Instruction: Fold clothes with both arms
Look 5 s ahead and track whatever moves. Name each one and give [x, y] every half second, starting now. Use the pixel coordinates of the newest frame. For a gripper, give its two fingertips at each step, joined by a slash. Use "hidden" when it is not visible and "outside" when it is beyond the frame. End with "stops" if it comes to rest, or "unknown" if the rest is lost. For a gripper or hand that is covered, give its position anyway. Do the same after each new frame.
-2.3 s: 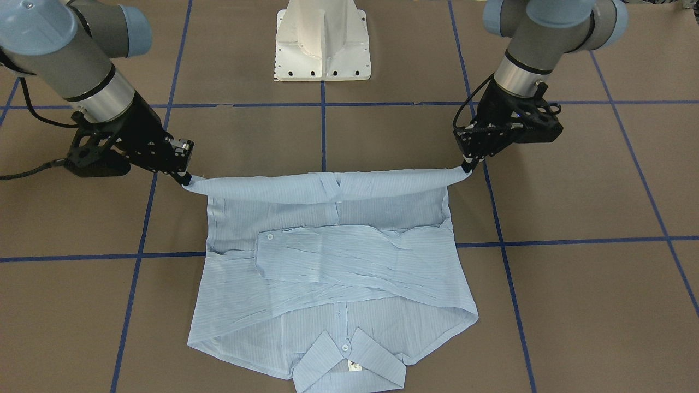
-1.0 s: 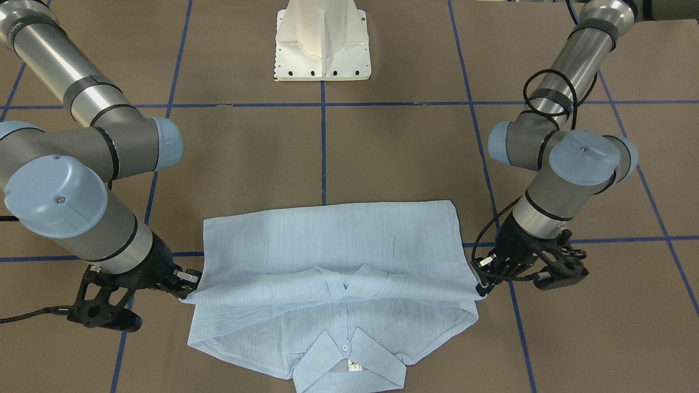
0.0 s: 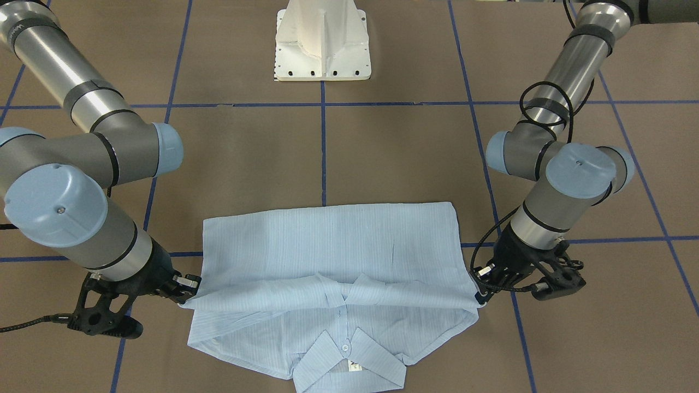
light blue shirt: [335, 290] [335, 290] [335, 290] [335, 290] [335, 290] [335, 290] [335, 290] [335, 290] [335, 290] [302, 261] [266, 225]
robot's left gripper: [480, 300]/[479, 300] [489, 299]/[474, 303] [506, 276]/[472, 281] [505, 266]/[472, 271] [505, 265]/[472, 270] [505, 265]/[473, 270] [506, 265]/[473, 269] [507, 265]/[474, 270] [507, 265]/[475, 270] [510, 256]/[478, 260] [502, 244]/[471, 247]
robot's right gripper: [182, 299]/[182, 299] [196, 304]/[173, 303] [205, 285]/[160, 284] [216, 235]/[176, 237] [226, 220]/[195, 222] [219, 224]/[197, 226] [218, 226]/[197, 227] [215, 226]/[205, 226] [208, 222]/[208, 222] [184, 188]/[184, 188] [178, 111]/[178, 111]

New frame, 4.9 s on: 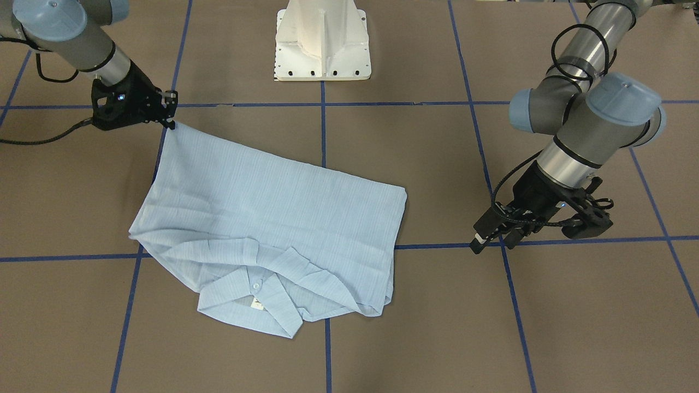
light blue shirt: [266, 229] [261, 203] [256, 176] [253, 164] [253, 164] [253, 164] [253, 164] [253, 164] [253, 164] [260, 170] [285, 192]
robot's left gripper: [505, 247]/[474, 250] [492, 232]/[460, 233] [479, 225]/[447, 225] [426, 192]/[396, 194] [386, 170]/[356, 177] [383, 181]/[358, 188] [383, 182]/[359, 189] [378, 179]/[356, 185] [368, 178]/[362, 180] [375, 190]/[375, 191] [411, 237]/[411, 237]
robot's right gripper: [174, 125]/[174, 125] [209, 46]/[209, 46] [219, 42]/[207, 47] [217, 84]/[181, 94] [219, 109]/[181, 118] stops

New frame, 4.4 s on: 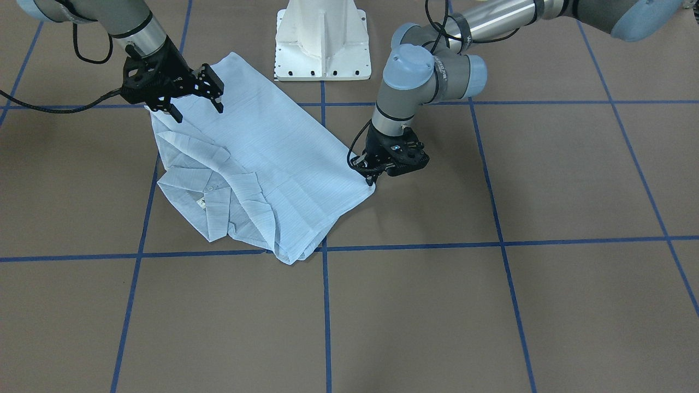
light blue shirt: [253, 164] [279, 187] [302, 208] [305, 214] [309, 221] stops
robot's left gripper: [369, 183]/[369, 183] [406, 223]/[406, 223] [397, 288]/[397, 288] [389, 317]/[389, 317] [405, 321]/[384, 326] [451, 293]/[413, 296] [476, 249]/[439, 250] [477, 243]/[441, 244] [476, 244]/[440, 245] [475, 245]/[438, 246] [471, 245]/[434, 246]
robot's right gripper: [221, 112]/[183, 121] [220, 113]/[182, 122] [219, 115]/[181, 124] [218, 117]/[180, 125] [223, 117]/[186, 126] [241, 115]/[204, 124] [280, 118]/[243, 123] [280, 127]/[245, 133] [276, 131]/[243, 137] [268, 139]/[234, 145] [242, 148]/[207, 154]

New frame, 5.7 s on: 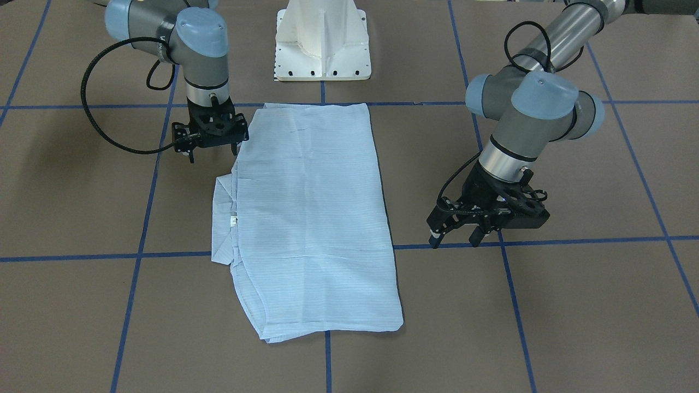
robot's left gripper: [470, 245]/[433, 246] [466, 243]/[429, 243] [453, 235]/[416, 234] [416, 162]/[382, 163] [383, 126]/[354, 129] [376, 111]/[348, 115] [371, 104]/[346, 109] [369, 105]/[347, 110] [368, 107]/[348, 111] [365, 107]/[349, 111] [362, 108]/[350, 110]
robot's right gripper: [232, 154]/[193, 161] [261, 163]/[222, 174] [286, 172]/[249, 185] [286, 150]/[248, 163] [274, 126]/[236, 137] [270, 122]/[232, 131] stops

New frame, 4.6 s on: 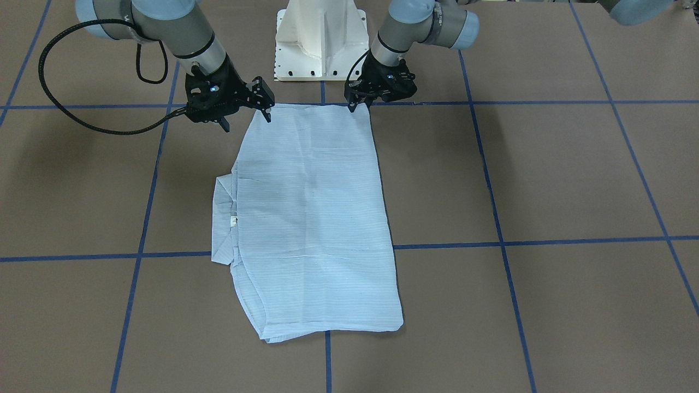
robot's right gripper: [268, 121]/[230, 130] [268, 121]/[230, 130] [267, 122]/[229, 131] [267, 124]/[230, 128] [282, 117]/[249, 113] [280, 117]/[250, 106] stops

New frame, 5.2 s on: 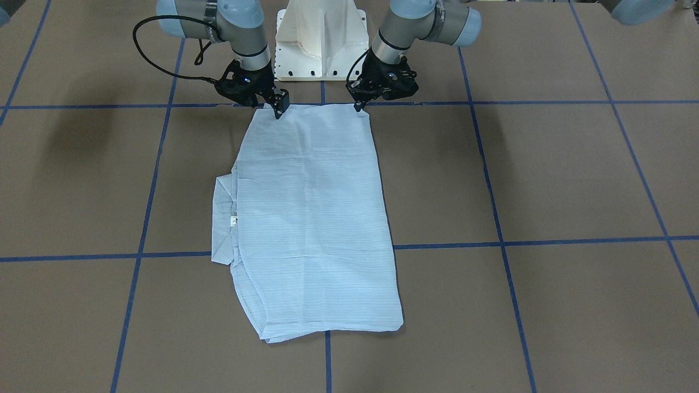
light blue shirt: [310, 224] [310, 224] [310, 224] [310, 224] [310, 224] [310, 224] [310, 224] [310, 224] [310, 223] [312, 208] [315, 190]
robot's left gripper: [356, 110]/[356, 110] [357, 111]/[357, 111] [357, 111]/[357, 111] [357, 111]/[357, 111] [357, 111]/[357, 111] [357, 111]/[357, 111] [357, 111]/[357, 111] [358, 113]/[358, 113] [356, 108]/[356, 108] [356, 84]/[356, 84] [356, 47]/[356, 47]
robot's right gripper: [278, 117]/[255, 107] [277, 117]/[257, 108] [276, 117]/[259, 109] [277, 116]/[264, 110] [277, 116]/[264, 110] [276, 117]/[263, 111] [273, 117]/[265, 114] [271, 116]/[270, 116] [273, 111]/[273, 111] [277, 97]/[276, 97] [284, 63]/[283, 63]

